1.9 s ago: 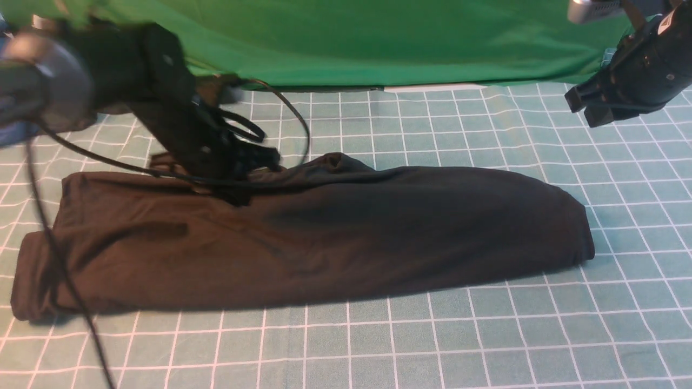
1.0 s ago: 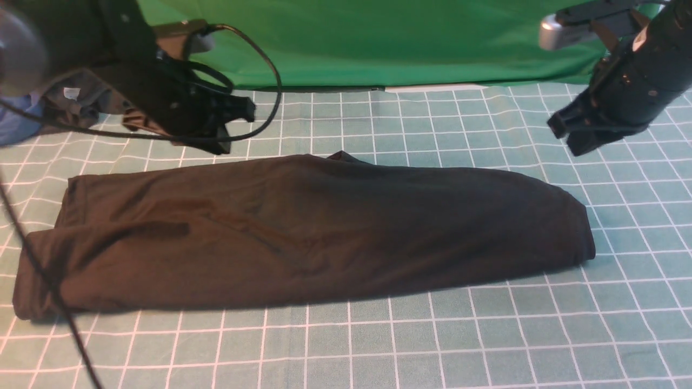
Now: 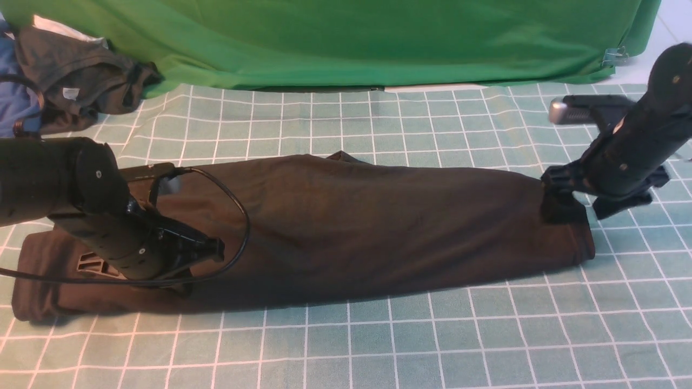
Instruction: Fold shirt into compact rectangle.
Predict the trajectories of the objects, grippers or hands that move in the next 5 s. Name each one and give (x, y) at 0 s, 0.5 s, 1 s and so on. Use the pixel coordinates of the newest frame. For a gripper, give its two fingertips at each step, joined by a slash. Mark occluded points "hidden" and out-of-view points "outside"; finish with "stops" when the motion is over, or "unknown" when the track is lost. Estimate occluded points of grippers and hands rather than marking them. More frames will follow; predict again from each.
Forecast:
dark brown shirt: (297, 236) (333, 236) (384, 236) (452, 237) (452, 237) (451, 237) (444, 236) (412, 233) (353, 236) (325, 243) (322, 241)
robot's left gripper: (186, 287)/(187, 286) (180, 277)/(181, 277) (126, 245)/(127, 245) (186, 234)/(187, 233) (252, 244)/(253, 244) (218, 221)/(219, 221) (198, 258)/(199, 258) (120, 187)/(121, 187) (98, 160)/(99, 160) (112, 237)/(113, 237) (110, 228)/(111, 227)
robot's right gripper: (545, 218)/(590, 216) (551, 233)/(557, 232) outside outside outside outside outside (581, 155)/(585, 154) (334, 170)/(338, 168) (207, 221)/(212, 219) (196, 220)/(235, 204)

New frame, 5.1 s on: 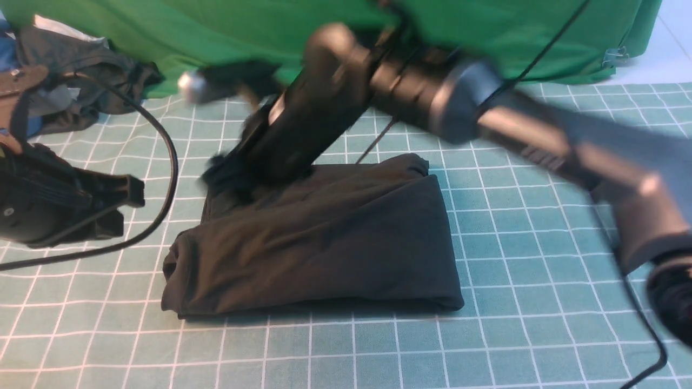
robot's left gripper: (112, 225)/(113, 225) (217, 241)/(218, 241) (222, 293)/(223, 292) (218, 279)/(219, 279) (221, 275)/(222, 274) (221, 275)/(222, 275) (221, 274)/(222, 274) (218, 265)/(219, 265) (236, 228)/(237, 228) (195, 257)/(196, 256) (174, 237)/(175, 236)
robot's right gripper: (218, 203)/(253, 187) (445, 107)/(447, 107) (428, 136)/(436, 130) (385, 186)/(403, 170) (389, 195)/(394, 190) (404, 168)/(405, 166) (409, 156)/(410, 156) (414, 168)/(424, 161) (431, 135)/(433, 134) (430, 274)/(432, 273) (459, 243)/(461, 242)

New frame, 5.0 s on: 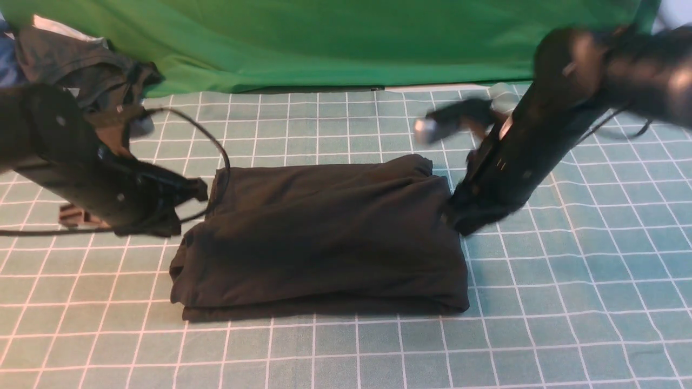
robot's left gripper: (174, 230)/(175, 230) (112, 165)/(113, 164) (10, 190)/(12, 190) (17, 237)/(18, 237) (9, 227)/(11, 227) outside (34, 312)/(36, 312) (43, 327)/(45, 327) stops
robot's right gripper: (461, 232)/(463, 231) outside outside outside outside outside outside outside outside outside outside

